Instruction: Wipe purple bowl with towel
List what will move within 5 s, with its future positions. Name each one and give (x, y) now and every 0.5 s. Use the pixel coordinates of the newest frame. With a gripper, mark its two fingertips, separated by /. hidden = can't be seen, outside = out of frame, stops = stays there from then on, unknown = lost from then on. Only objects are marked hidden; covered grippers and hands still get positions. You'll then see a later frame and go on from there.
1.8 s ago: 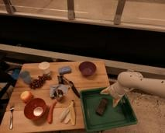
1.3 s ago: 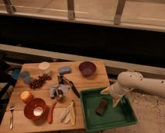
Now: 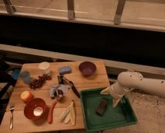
robot's right gripper: (103, 93)/(116, 105) (103, 93)/(116, 105) (93, 87)/(107, 97) (82, 83)/(97, 92) (83, 84)/(98, 92) (76, 83)/(92, 89) (69, 80)/(85, 84) (66, 80)/(82, 83) (60, 79)/(77, 80) (54, 78)/(70, 79) (47, 80)/(63, 81)

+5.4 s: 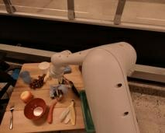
light blue towel: (58, 91) (57, 91) (56, 91) (57, 87) (59, 80) (62, 73) (70, 71) (76, 67) (80, 62) (84, 62) (87, 62)
robot's right gripper: (47, 80)/(62, 81) (48, 84)/(63, 85) (49, 86)/(61, 88) (55, 87)/(57, 87) (55, 82)/(56, 82) (63, 69)/(64, 69) (76, 68)/(77, 68) (77, 68)/(77, 68) (84, 59)/(85, 60) (90, 58)/(91, 58) (92, 60)/(92, 60)

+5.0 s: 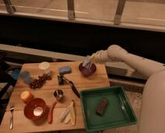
light blue towel: (87, 62) (88, 64) (90, 67) (88, 67) (88, 68) (90, 67) (86, 66) (83, 66) (87, 66) (90, 66) (83, 65)
robot's right gripper: (92, 60)/(92, 60) (93, 60)/(93, 61) (95, 64)/(96, 64) (92, 64)/(92, 65) (91, 67)/(92, 67) (96, 65)/(97, 66) (89, 62)/(90, 63) (87, 65)/(88, 65) (96, 67)/(96, 68) (95, 64)/(95, 64) (85, 61)/(86, 62)

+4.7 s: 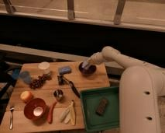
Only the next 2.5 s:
light blue towel: (86, 64) (80, 66) (86, 70) (87, 68) (85, 67) (81, 66)
robot's right gripper: (91, 62)/(91, 62) (84, 62)/(85, 63) (90, 67)/(91, 68) (95, 67)/(96, 67) (87, 63)/(88, 64) (83, 65)/(84, 65)

